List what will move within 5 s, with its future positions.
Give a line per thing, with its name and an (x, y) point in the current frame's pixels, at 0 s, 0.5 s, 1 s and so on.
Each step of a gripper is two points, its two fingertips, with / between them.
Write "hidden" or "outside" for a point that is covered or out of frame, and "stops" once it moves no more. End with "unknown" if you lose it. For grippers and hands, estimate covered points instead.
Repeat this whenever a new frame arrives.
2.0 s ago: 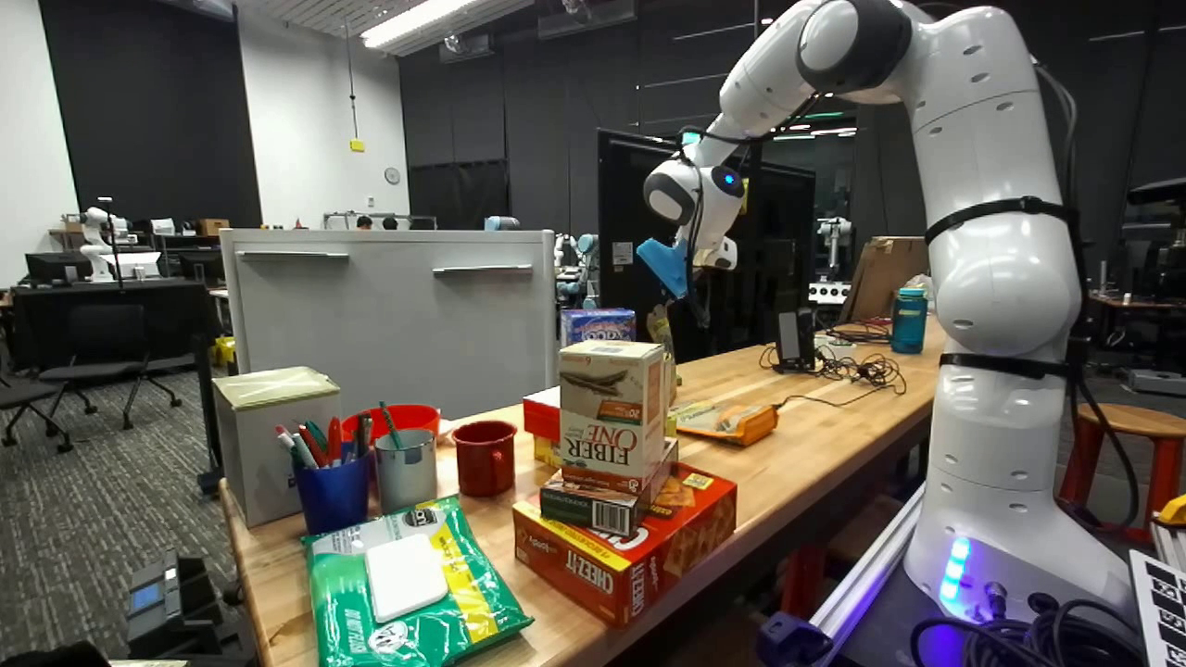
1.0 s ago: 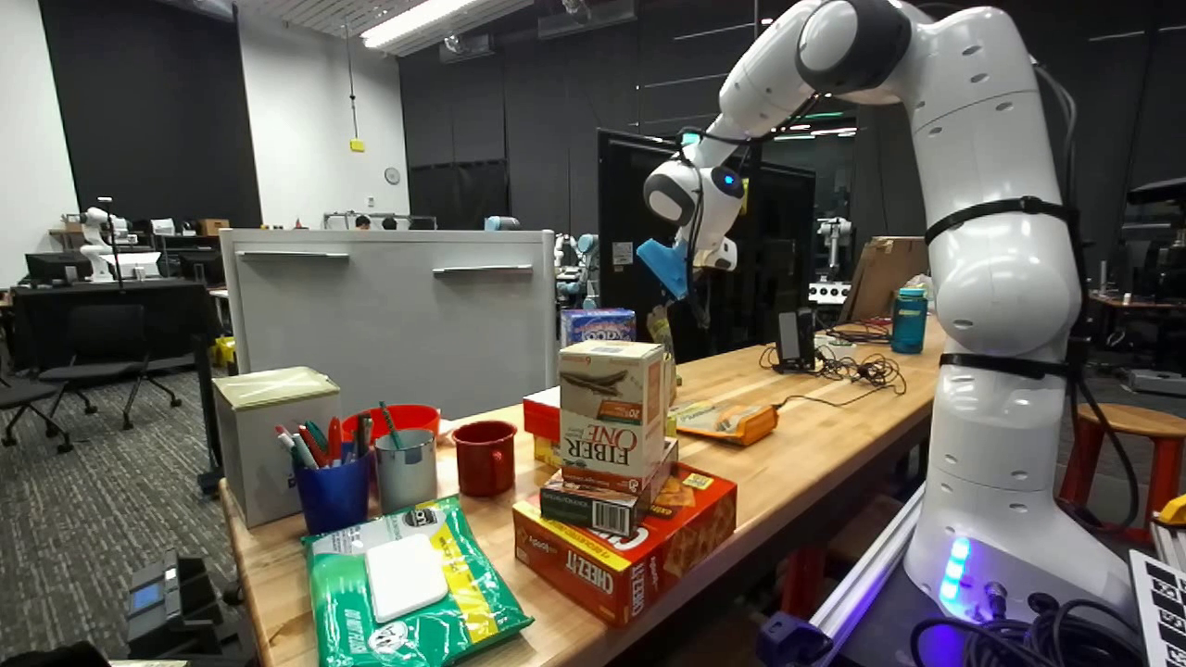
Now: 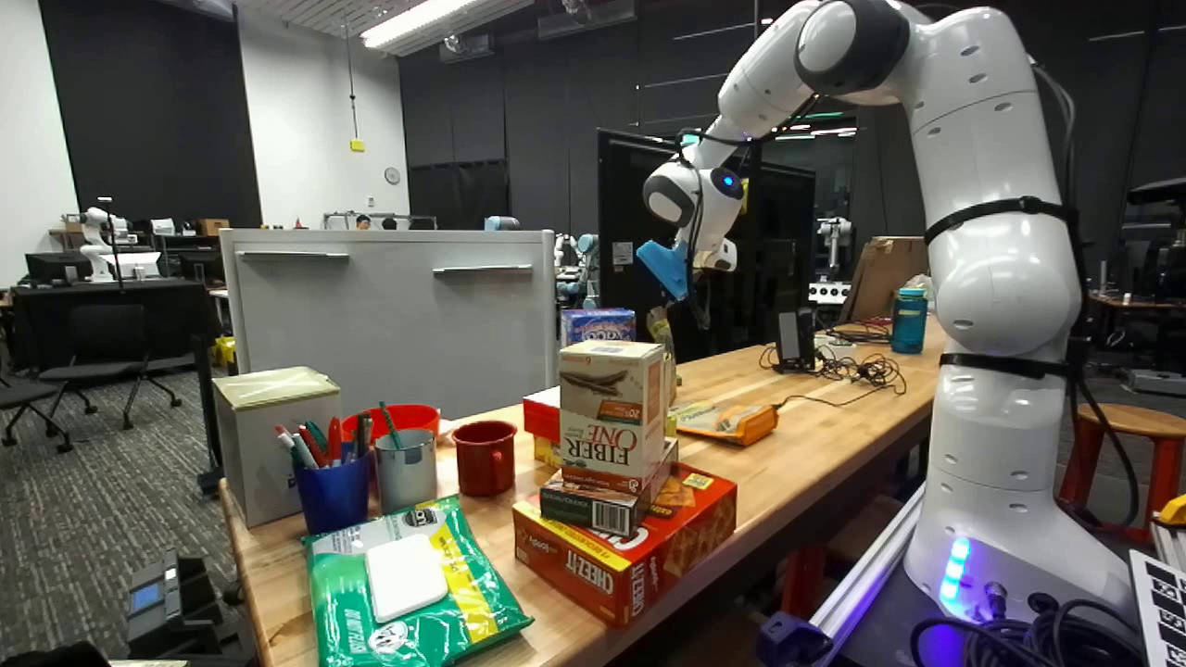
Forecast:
gripper: (665, 305)/(664, 304) (665, 306)/(664, 306) (667, 307)/(664, 304) (673, 308)/(658, 290) (679, 297)/(655, 271) (689, 295)/(657, 273) (699, 278)/(665, 261) (709, 253)/(674, 241) (706, 261)/(670, 252) (708, 300)/(672, 282) (718, 311)/(688, 285)

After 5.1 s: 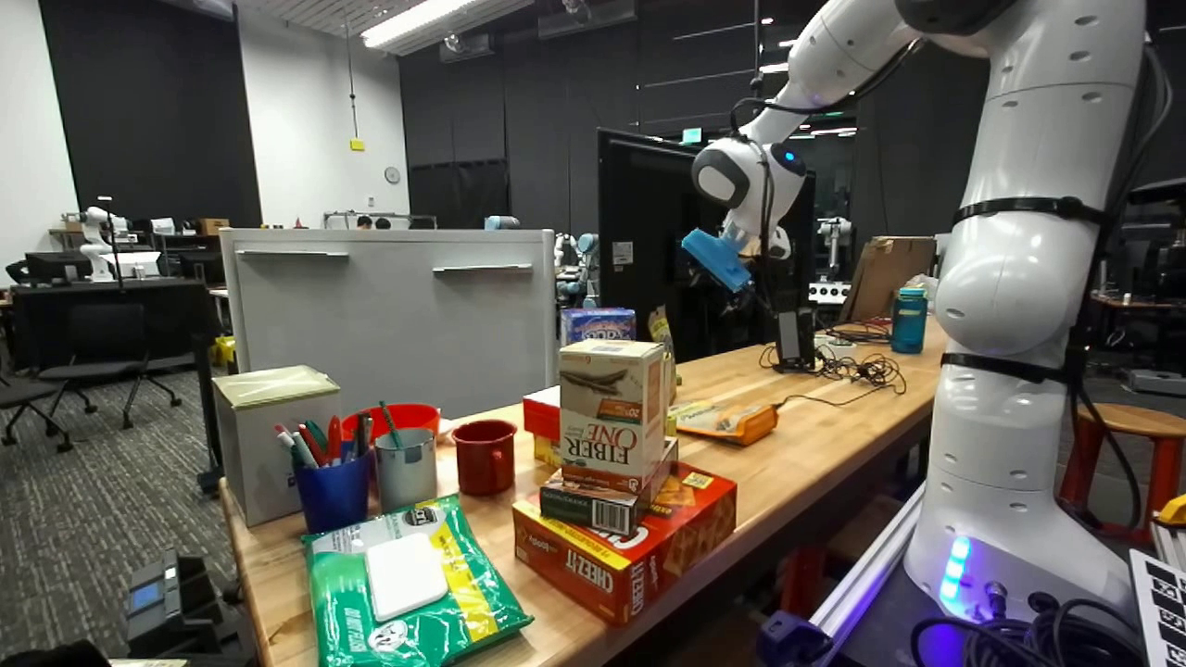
gripper: (719, 312)/(691, 286) (728, 320)/(711, 291) (732, 332)/(727, 304) (735, 345)/(744, 320) (737, 358)/(759, 340) (726, 370)/(756, 358) (708, 366)/(741, 357) (709, 366)/(742, 357) (710, 368)/(743, 359) (724, 376)/(761, 370) (727, 380)/(769, 379)

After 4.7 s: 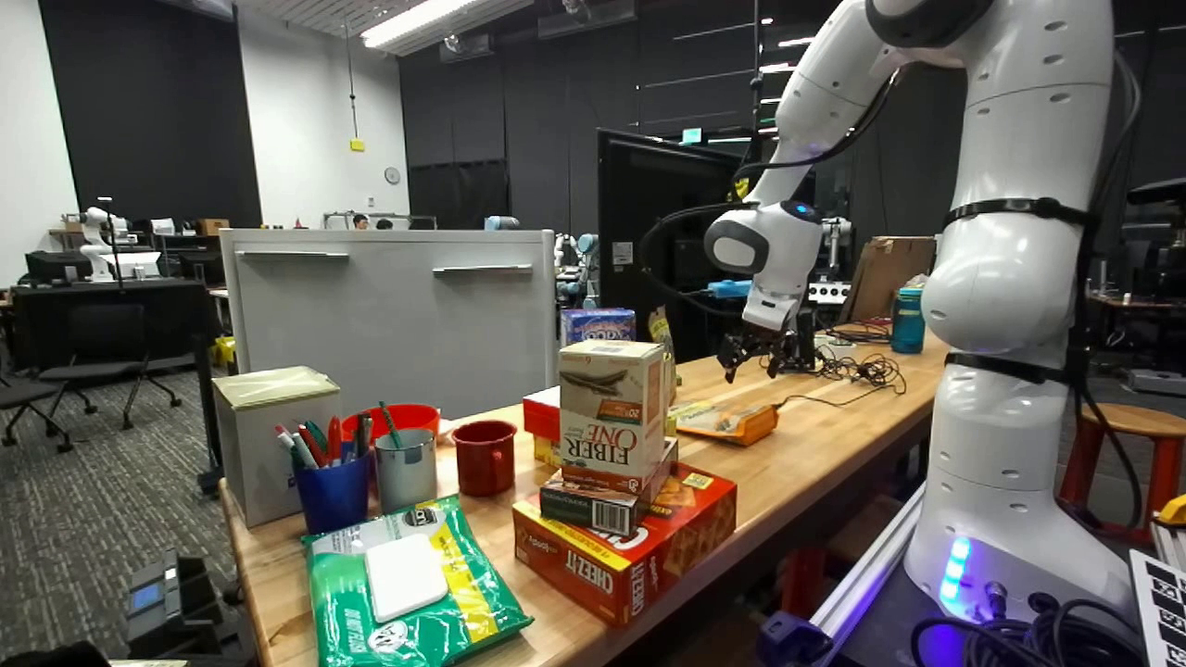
gripper: (729, 381)/(768, 376) (722, 378)/(765, 380) (709, 387)/(756, 396) (690, 369)/(735, 382) (674, 354)/(710, 364) (668, 358)/(691, 360) (666, 364)/(676, 357) (664, 364)/(667, 352) (673, 379)/(674, 368) (677, 389)/(684, 384) (670, 379)/(685, 384)

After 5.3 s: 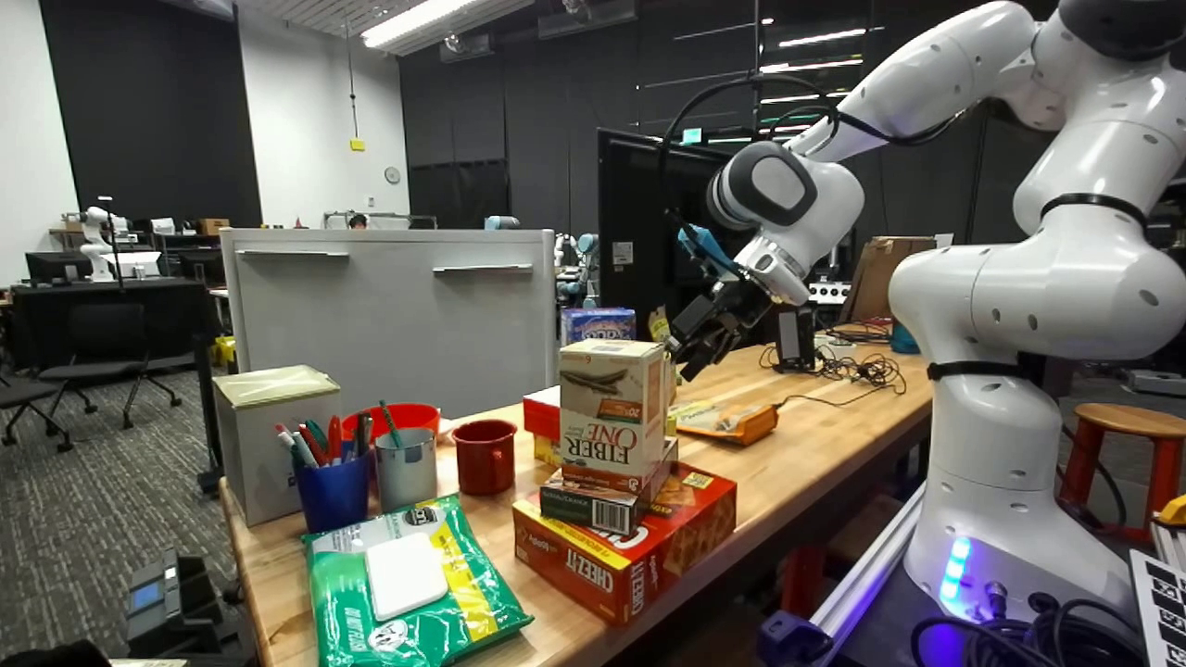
gripper: (660, 365)/(681, 378) (640, 336)/(667, 359) (619, 300)/(649, 332) (601, 264)/(631, 299) (586, 254)/(611, 279) (578, 265)/(593, 267) (569, 263)/(581, 250) (556, 265)/(568, 241) (552, 299)/(561, 262) (545, 326)/(551, 283) (533, 314)/(541, 271)

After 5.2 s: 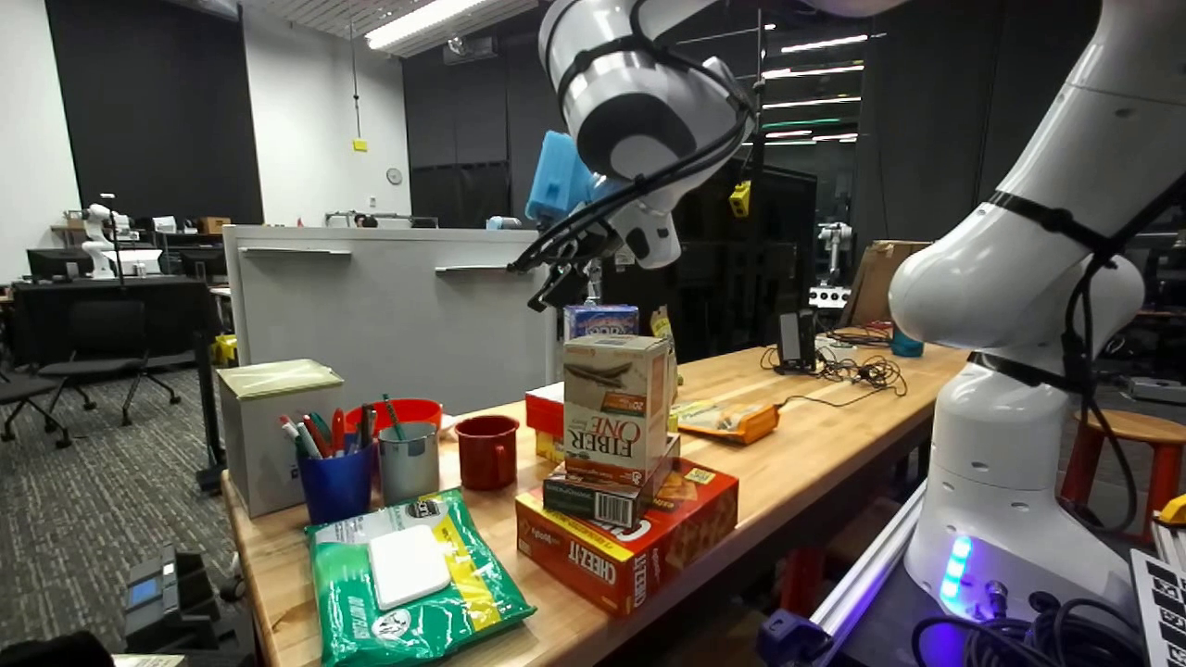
blue snack box: (600, 346) hidden hidden hidden hidden hidden (661, 345) (680, 352) (690, 374) (681, 387) (678, 389)
red and white box: (573, 409) (573, 408) (574, 407) (575, 406) (578, 405) (585, 403) (599, 400) stops
gripper: (532, 309)/(541, 265) (532, 313)/(542, 268) (530, 381)/(537, 333) (528, 363)/(542, 320) (558, 354)/(575, 314) (579, 344)/(598, 306) (603, 344)/(626, 308) (630, 325)/(655, 292) (648, 304)/(676, 275) (642, 310)/(669, 282) (661, 328)/(686, 303)

